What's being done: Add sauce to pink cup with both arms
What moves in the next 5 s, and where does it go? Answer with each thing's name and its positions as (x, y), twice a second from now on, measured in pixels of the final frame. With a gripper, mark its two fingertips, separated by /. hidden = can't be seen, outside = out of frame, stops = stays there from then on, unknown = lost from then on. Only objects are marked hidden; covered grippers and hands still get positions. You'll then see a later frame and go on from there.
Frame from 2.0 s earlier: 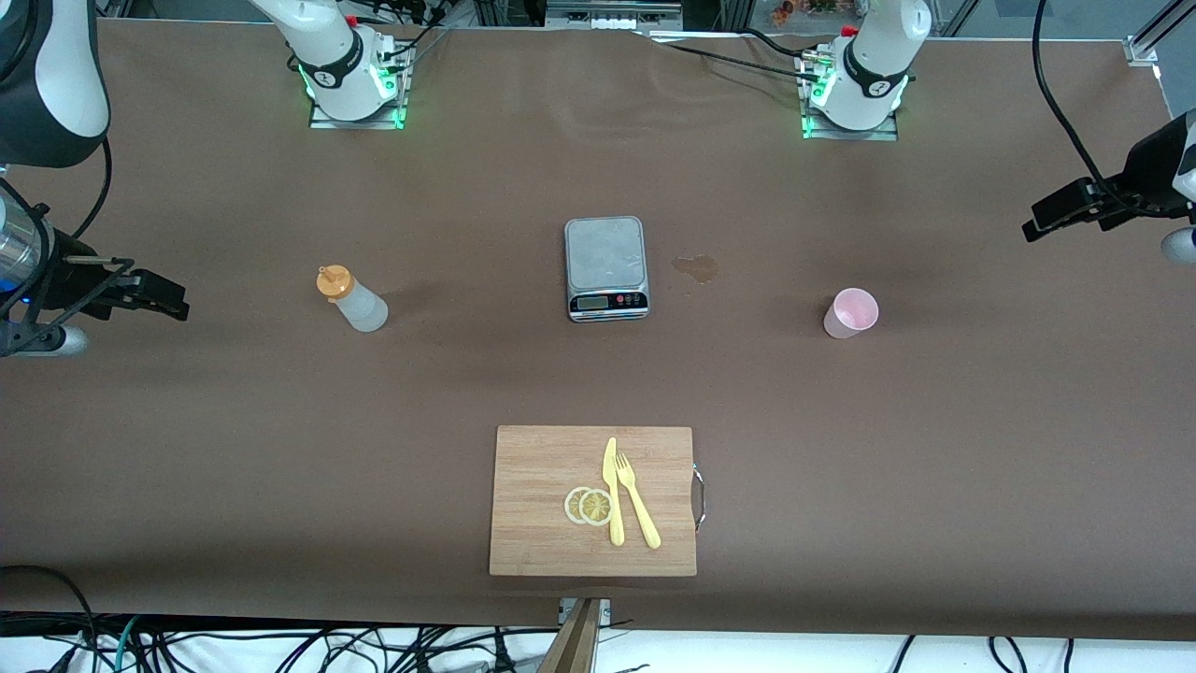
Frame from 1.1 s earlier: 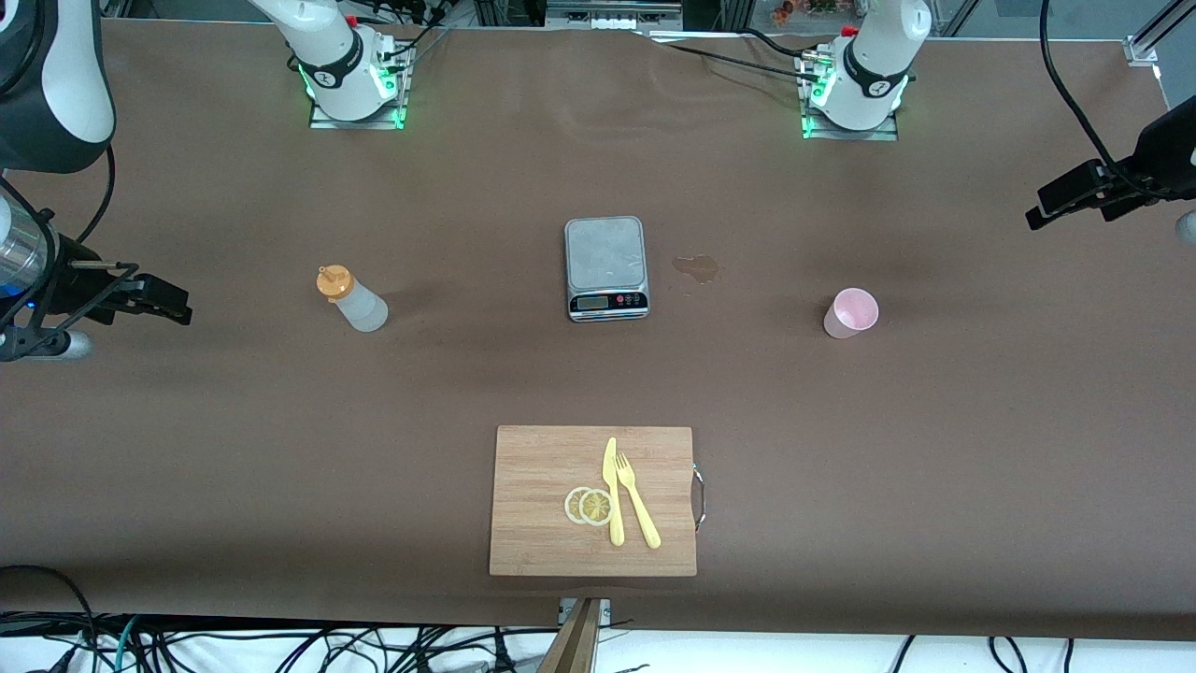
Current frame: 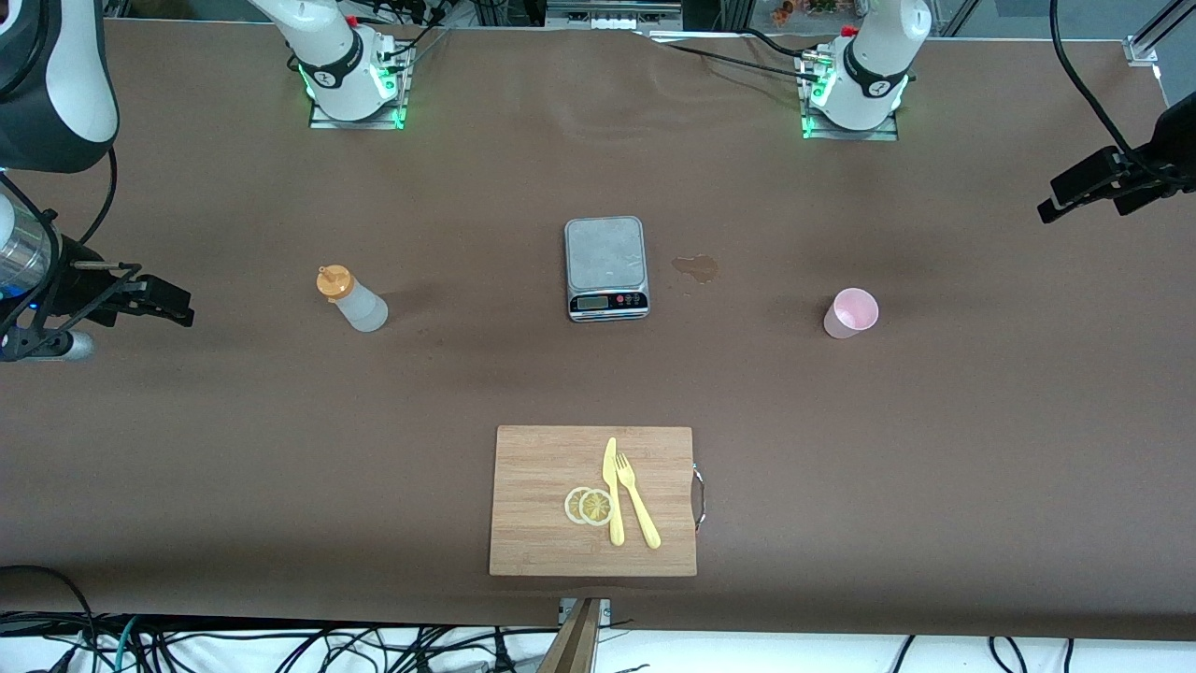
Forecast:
pink cup: (852, 312) (852, 312) (852, 312) (852, 312) (852, 312) (852, 312) (852, 312) (852, 308) (849, 303) (845, 299) (745, 261)
robot's left gripper: (1042, 213)/(1112, 206) (1021, 205)/(1096, 201) (1027, 202)/(1103, 197) (998, 224)/(1069, 216) (945, 248)/(1007, 241) (893, 272)/(946, 267) (869, 290)/(918, 286) (859, 296)/(891, 294) (869, 300)/(873, 299) (861, 293)/(863, 292) (763, 254)/(765, 254)

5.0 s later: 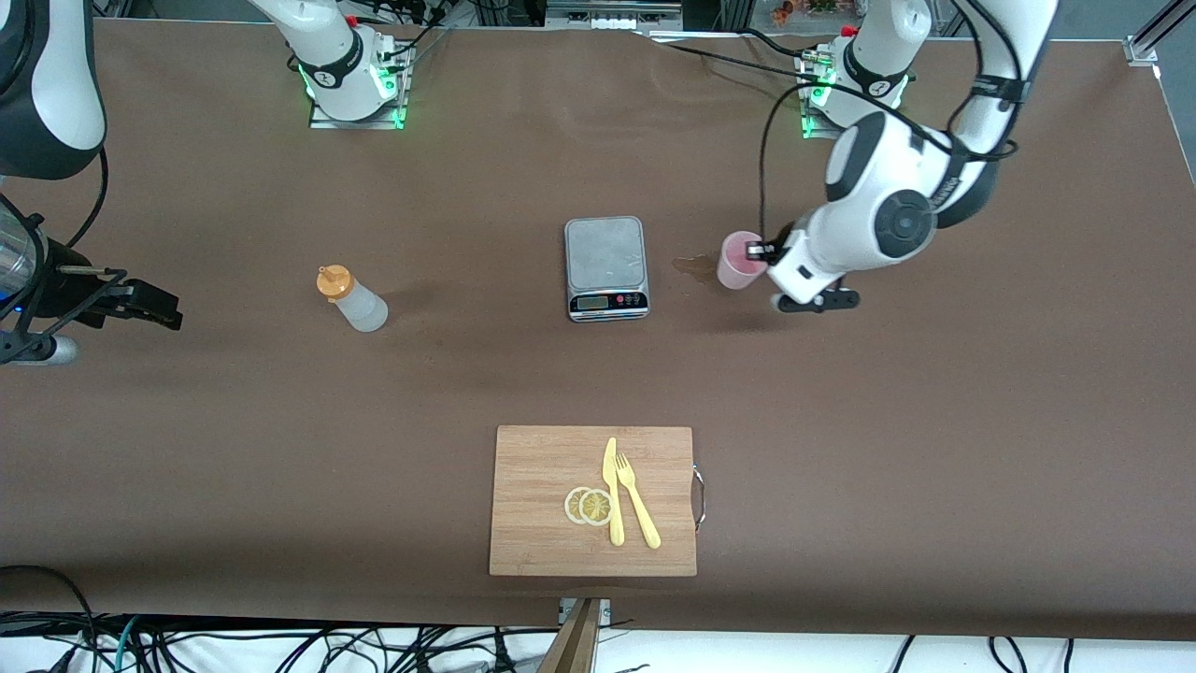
pink cup: (742, 260) (634, 226) (596, 237) stops
robot's left gripper: (760, 253)/(762, 253) (651, 218)/(653, 217) (614, 227)/(616, 227) (613, 228)/(614, 227) (619, 234)/(621, 233) (608, 239)/(635, 232) (612, 231)/(662, 218) (752, 256)/(806, 243) (899, 234)/(964, 234) (982, 220)/(1055, 227) (987, 225)/(1061, 230)
robot's right gripper: (103, 321)/(175, 323) (103, 321)/(174, 323) (103, 321)/(174, 323) (104, 322)/(175, 324) (117, 324)/(187, 326) (118, 325)/(188, 326) (128, 314)/(196, 307) (138, 325)/(194, 297) (176, 335)/(211, 295) (217, 336)/(234, 292) (265, 333)/(270, 285)

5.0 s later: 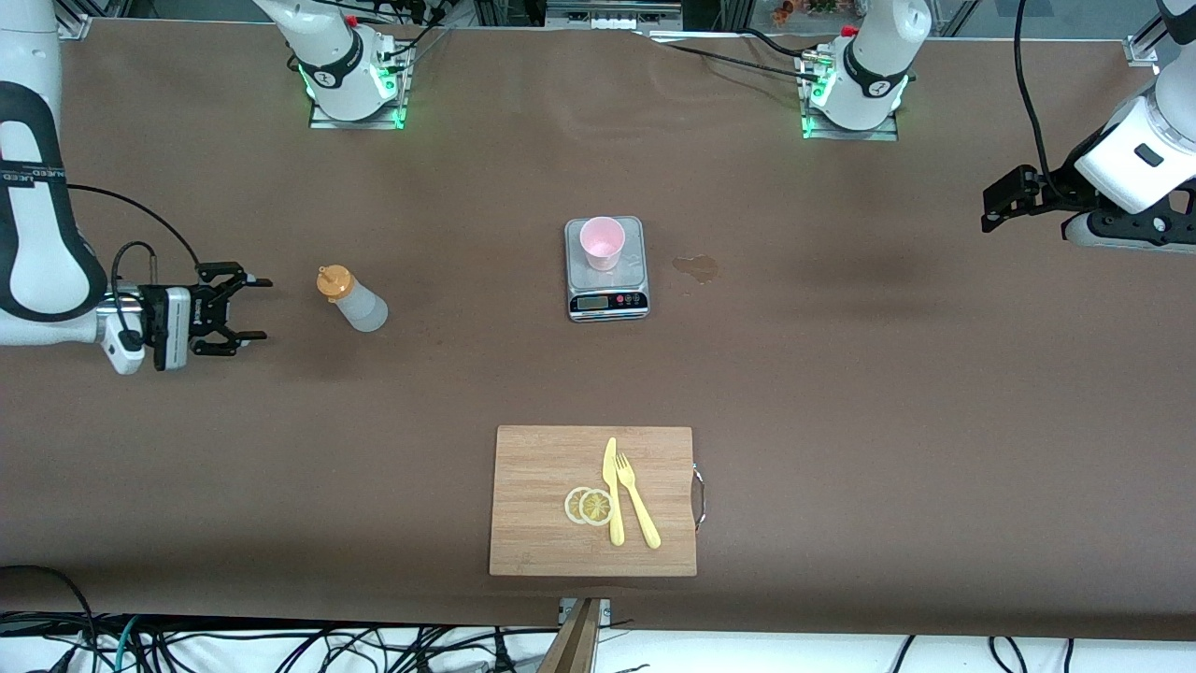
robot's left gripper: (988, 225)/(1061, 230) (993, 230)/(1063, 234) (1006, 238)/(1078, 239) (1024, 238)/(1095, 238) (1017, 234)/(1090, 235) (1013, 231)/(1087, 231) (1000, 225)/(1073, 227) stops
robot's right gripper: (267, 332)/(272, 284) (292, 323)/(294, 274) (309, 325)/(313, 276) (330, 329)/(335, 280) (339, 332)/(344, 283) (354, 332)/(359, 284) (359, 329)/(363, 281) (367, 324)/(371, 281) (369, 320)/(372, 288) (368, 320)/(370, 298) (359, 330)/(362, 310)

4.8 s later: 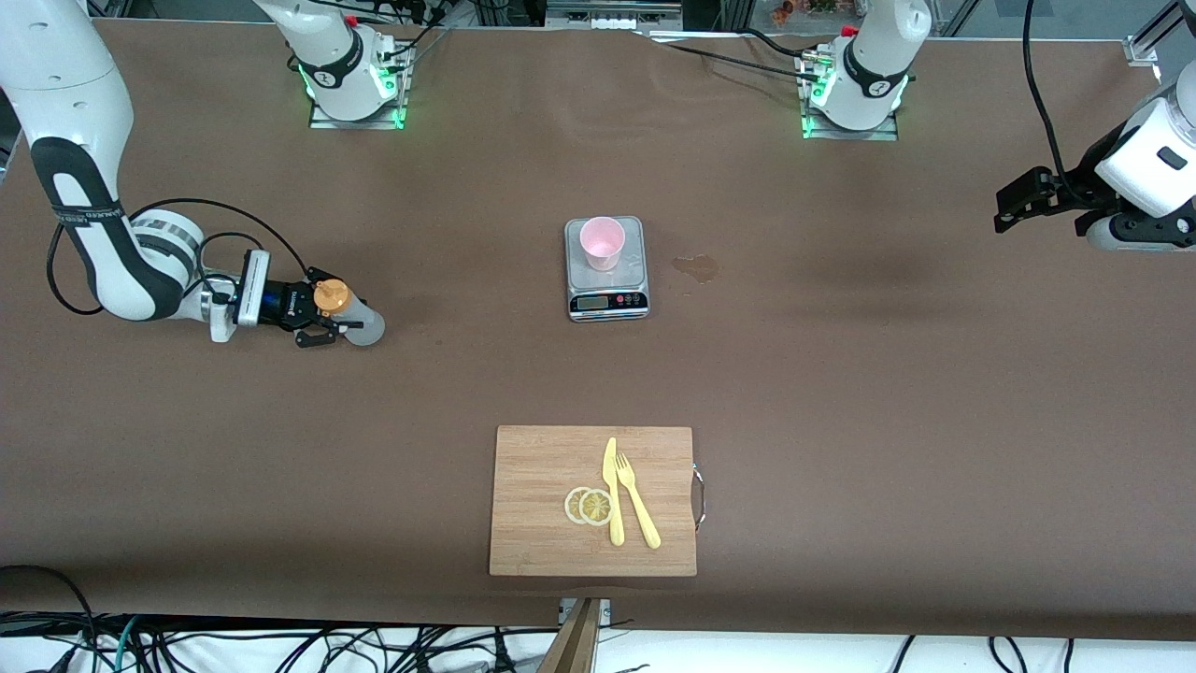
sauce bottle with orange cap: (349, 312) (342, 323) (366, 333) (407, 335) (456, 325) (480, 318) (487, 295) (488, 272) (493, 259) (502, 252) (508, 247)
robot's right gripper: (364, 324)/(367, 304) (357, 336)/(361, 315) (381, 347)/(385, 326) (421, 350)/(426, 328) (464, 344)/(470, 323) (490, 333)/(495, 313) (493, 313)/(493, 293) (492, 280)/(491, 259) (496, 274)/(496, 253) (503, 268)/(503, 247) (512, 261)/(513, 240)

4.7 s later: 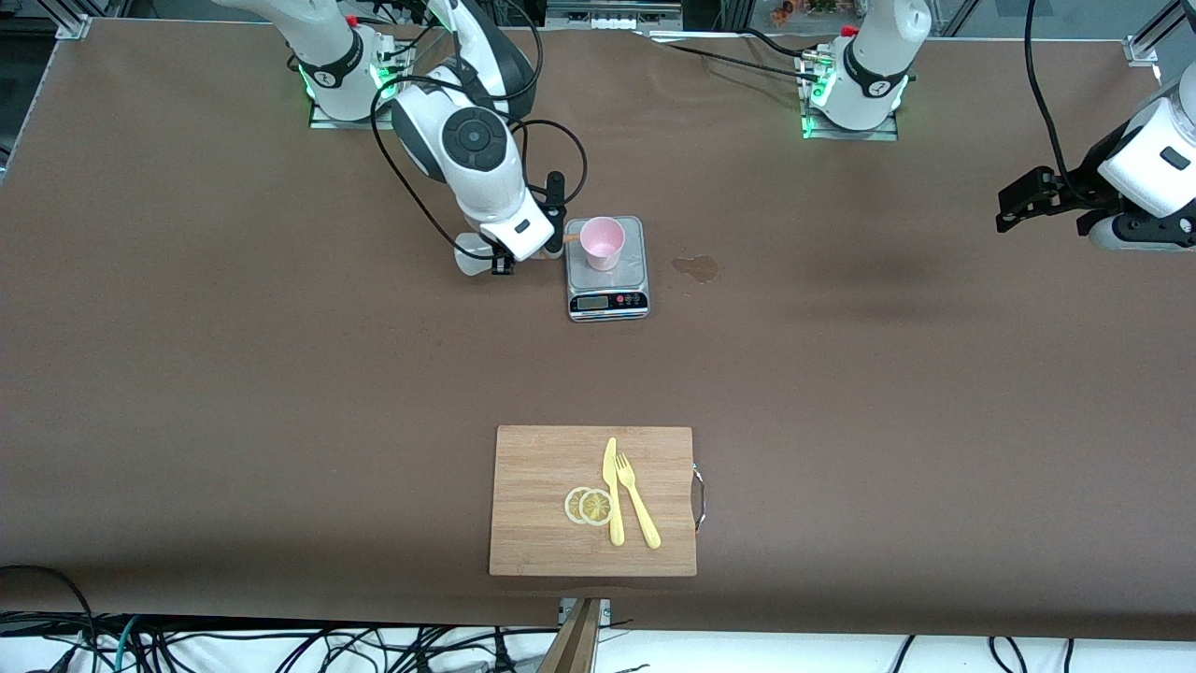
sauce bottle with orange cap: (506, 249) (510, 245) (514, 241) (516, 237) stops
robot's right gripper: (508, 264)/(509, 243) (509, 259)/(510, 238) (514, 256)/(515, 235) (513, 250)/(515, 230) stops

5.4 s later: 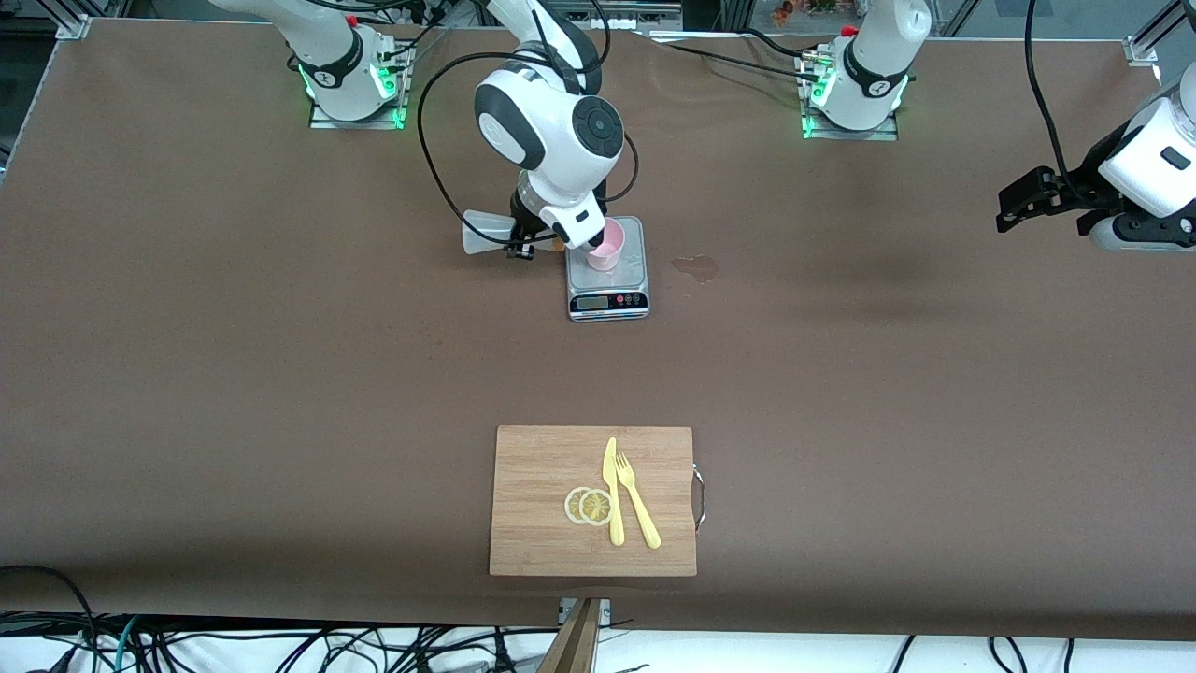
sauce bottle with orange cap: (514, 236) (518, 243) (514, 255) (499, 271) (489, 287) (487, 295) (482, 304) (475, 314) (467, 323) (455, 320) (442, 317)
robot's right gripper: (509, 250)/(511, 228) (515, 258)/(516, 236) (510, 269)/(511, 247) (496, 287)/(494, 264) (493, 303)/(491, 280) (490, 313)/(487, 290) (489, 317)/(486, 293) (481, 325)/(478, 301) (472, 335)/(468, 311) (463, 339)/(455, 314) (453, 334)/(444, 312)

